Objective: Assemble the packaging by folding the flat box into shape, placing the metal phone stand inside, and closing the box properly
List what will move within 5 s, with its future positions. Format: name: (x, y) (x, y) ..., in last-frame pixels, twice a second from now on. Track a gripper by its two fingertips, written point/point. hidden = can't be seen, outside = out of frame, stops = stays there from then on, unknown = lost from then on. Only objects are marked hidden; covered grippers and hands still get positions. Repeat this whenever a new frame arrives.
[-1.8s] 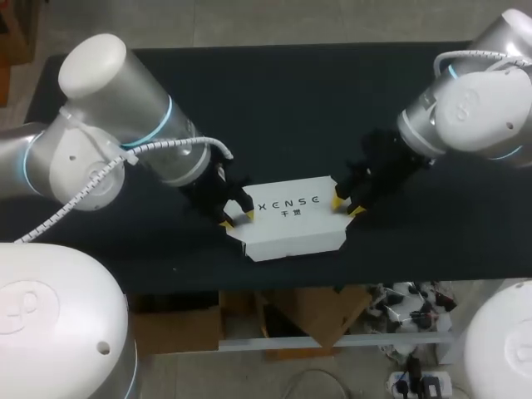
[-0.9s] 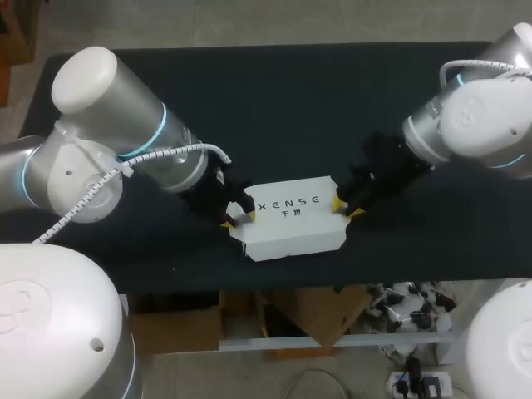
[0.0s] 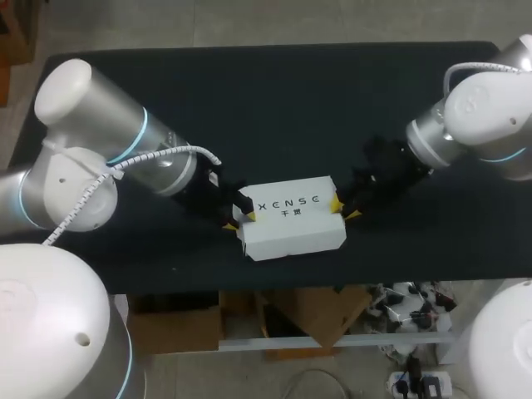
left gripper: (255, 221)/(239, 229) (255, 220)/(239, 230) (256, 220)/(240, 230) (256, 219)/(240, 230) (257, 218)/(241, 229) (258, 217)/(241, 228) (258, 215)/(241, 226) (258, 213)/(241, 224) (258, 211)/(241, 223) (257, 208)/(241, 220) (257, 205)/(240, 217)
right gripper: (332, 213)/(345, 219) (331, 213)/(343, 220) (329, 213)/(343, 220) (327, 213)/(342, 220) (328, 212)/(342, 220) (329, 211)/(343, 220) (330, 209)/(343, 217) (330, 207)/(344, 216) (330, 206)/(344, 214) (329, 203)/(344, 212) (329, 200)/(343, 209)

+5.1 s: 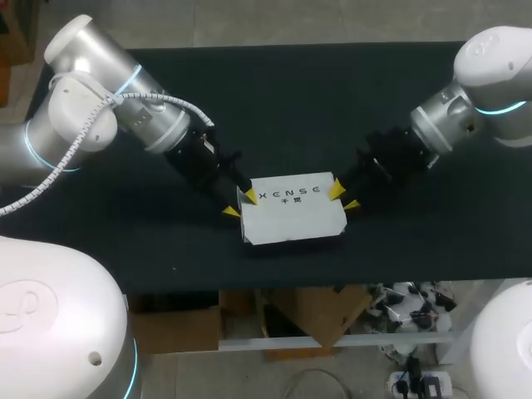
left gripper: (257, 204)/(240, 217) (256, 199)/(240, 212) (254, 195)/(239, 208) (254, 194)/(239, 206) (254, 190)/(239, 203) (254, 191)/(239, 204) (254, 192)/(239, 205) (253, 194)/(238, 207) (252, 199)/(237, 212) stops

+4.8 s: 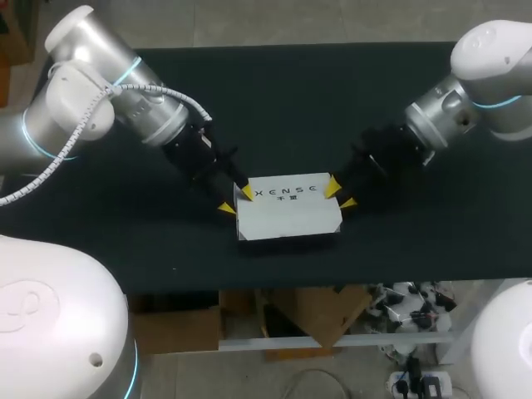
left gripper: (253, 201)/(236, 214) (254, 203)/(235, 217) (255, 204)/(234, 219) (255, 206)/(235, 219) (255, 208)/(235, 220) (255, 210)/(235, 221) (255, 213)/(236, 222) (254, 215)/(236, 224) (255, 217)/(237, 226) stops
right gripper: (326, 199)/(340, 208) (324, 200)/(340, 210) (323, 201)/(339, 212) (324, 202)/(340, 212) (325, 202)/(342, 211) (325, 203)/(343, 212) (326, 206)/(343, 214) (326, 208)/(342, 216) (326, 210)/(342, 218) stops

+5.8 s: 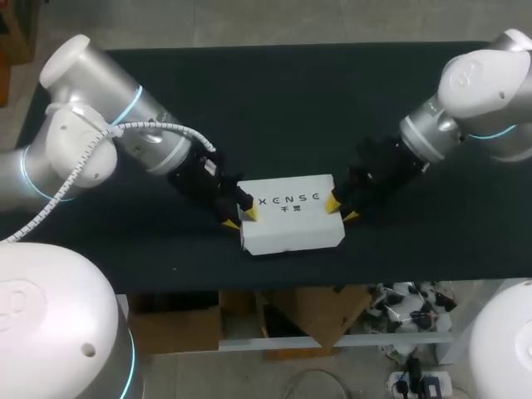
white cardboard box: (290, 214) (292, 212) (291, 208) (290, 205) (289, 204) (288, 202) (287, 201) (287, 203) (286, 204) stops
left gripper: (256, 221)/(239, 229) (258, 217)/(241, 226) (258, 211)/(240, 221) (256, 205)/(239, 217) (254, 202)/(237, 215) (254, 200)/(236, 213) (254, 200)/(236, 213) (254, 201)/(236, 215) (254, 205)/(236, 217) (253, 208)/(235, 219) (253, 211)/(234, 221)
right gripper: (327, 213)/(343, 221) (328, 208)/(345, 217) (328, 204)/(345, 213) (327, 200)/(343, 210) (325, 197)/(341, 207) (324, 195)/(341, 205) (324, 193)/(340, 203) (323, 194)/(340, 204) (323, 196)/(339, 206) (321, 200)/(337, 209) (320, 205)/(336, 213)

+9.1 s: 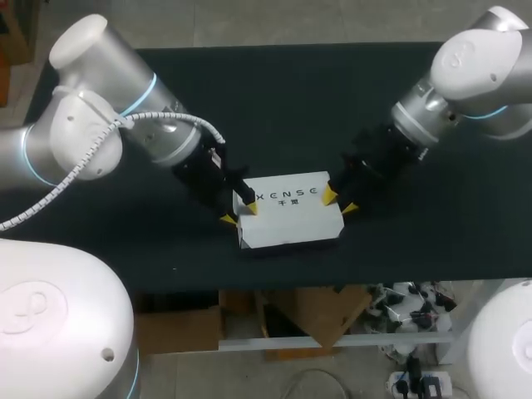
left gripper: (256, 214)/(237, 224) (257, 213)/(237, 223) (258, 212)/(238, 222) (257, 211)/(237, 221) (257, 208)/(237, 219) (257, 206)/(237, 217) (257, 204)/(237, 215) (257, 202)/(237, 213) stops
right gripper: (324, 205)/(342, 214) (324, 204)/(342, 212) (324, 203)/(342, 210) (324, 202)/(342, 210) (324, 201)/(342, 208) (324, 200)/(342, 207) (324, 199)/(342, 207) (323, 197)/(342, 205) (324, 195)/(343, 203) (324, 194)/(344, 201) (324, 191)/(344, 199)

